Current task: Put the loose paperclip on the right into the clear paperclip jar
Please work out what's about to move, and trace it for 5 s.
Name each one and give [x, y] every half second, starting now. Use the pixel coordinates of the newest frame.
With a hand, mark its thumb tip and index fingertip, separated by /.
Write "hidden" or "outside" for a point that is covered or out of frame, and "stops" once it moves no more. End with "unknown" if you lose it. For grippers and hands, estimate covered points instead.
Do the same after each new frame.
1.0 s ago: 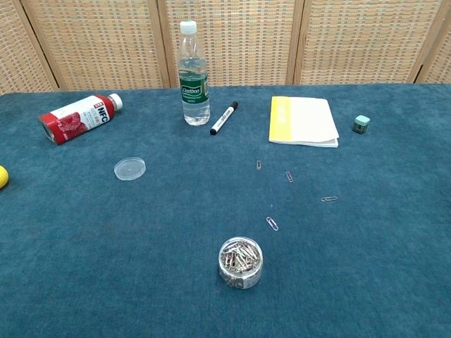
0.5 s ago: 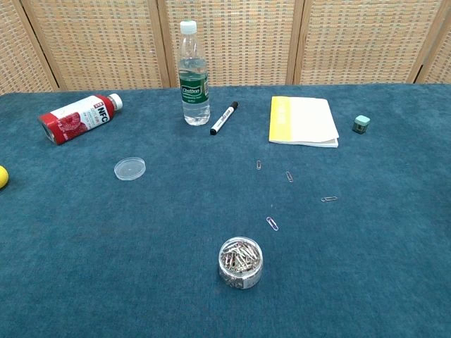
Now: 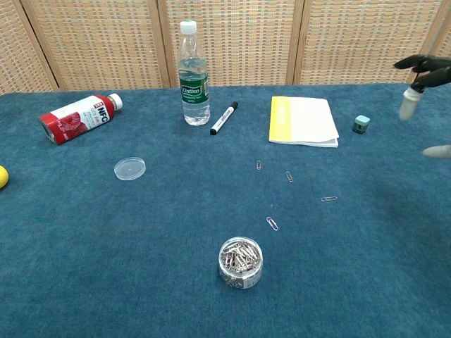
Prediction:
silver paperclip: [329, 199] [329, 199] [329, 199] [329, 199] [329, 199] [330, 200] [330, 193] [307, 182] [256, 202] [228, 226] [226, 235]
five-fingered robot hand: [424, 152]/[404, 118] [357, 183]/[349, 168] [341, 196]/[335, 183] [330, 202]/[325, 192] [327, 204]/[324, 195] [326, 204]/[327, 198] [326, 197]/[329, 192] [304, 187]/[307, 181] [253, 209]/[255, 203] [225, 234]/[227, 228] [223, 243]/[226, 237]

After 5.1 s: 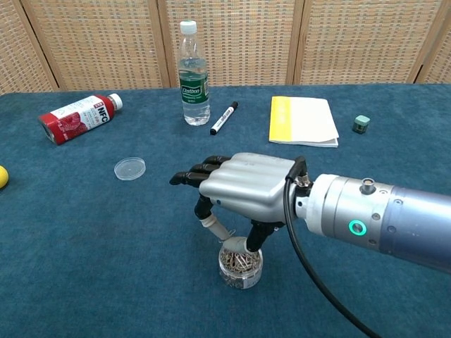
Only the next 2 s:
silver paperclip: [227, 236] [234, 254] stops
five-fingered robot hand: [224, 244]/[226, 238] [231, 251]/[220, 242] [254, 233]/[226, 208] [331, 169]/[280, 115] outside

